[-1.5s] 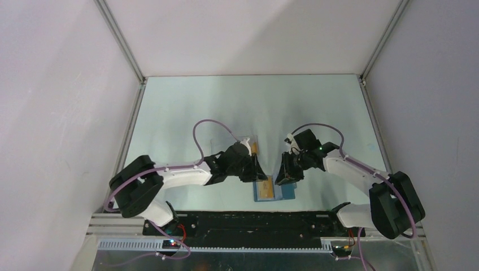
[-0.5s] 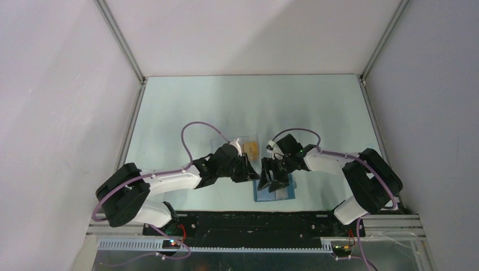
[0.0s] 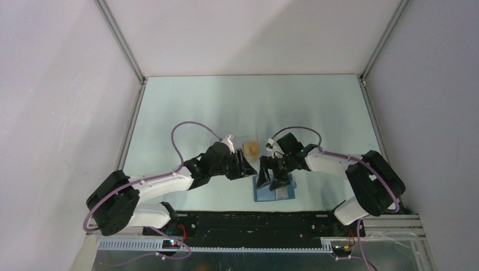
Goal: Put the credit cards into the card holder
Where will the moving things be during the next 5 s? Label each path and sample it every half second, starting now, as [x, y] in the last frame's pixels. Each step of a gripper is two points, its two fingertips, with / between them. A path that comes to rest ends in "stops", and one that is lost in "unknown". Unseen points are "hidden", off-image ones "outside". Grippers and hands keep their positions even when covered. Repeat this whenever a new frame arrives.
robot's left gripper: [249, 173]/[256, 171] [237, 163]/[244, 160] [234, 140]/[240, 138] [238, 147]/[242, 145] [241, 150]/[245, 149] [243, 150]/[246, 149] [245, 151]/[248, 150] [239, 150]/[243, 149] stops
robot's right gripper: [257, 187]/[269, 189] [262, 179]/[274, 181] [258, 154]/[269, 156] [256, 149]/[260, 150] [255, 151]/[257, 152] stops

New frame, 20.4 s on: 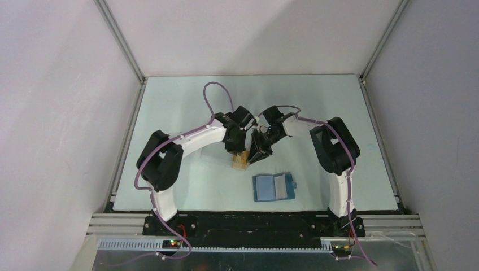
robot's left gripper: [238, 154]/[240, 155] [244, 154]/[245, 154] [244, 159]/[246, 159] [241, 155]/[241, 155] [234, 155]/[234, 155] [222, 156]/[239, 153] [226, 158]/[232, 157] [228, 156]/[236, 155] [228, 157]/[231, 156] [238, 157]/[238, 157] [226, 153]/[235, 152]
robot's right gripper: [248, 162]/[249, 163] [248, 163]/[249, 164] [249, 162]/[251, 162] [250, 151]/[252, 152] [248, 148]/[255, 151] [248, 148]/[255, 152] [248, 148]/[256, 151] [248, 149]/[255, 152] [248, 150]/[255, 153] [248, 152]/[254, 155] [249, 156]/[254, 158]

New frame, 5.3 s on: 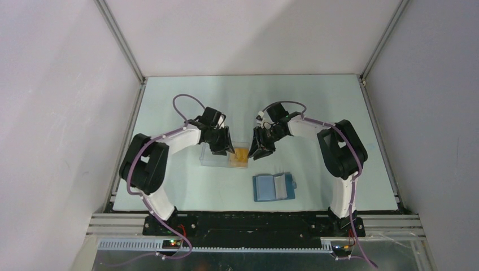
robot's left gripper: [227, 154]/[234, 152] [235, 156]/[235, 156] [232, 156]/[238, 154] [230, 157]/[234, 156] [237, 156]/[237, 156] stops

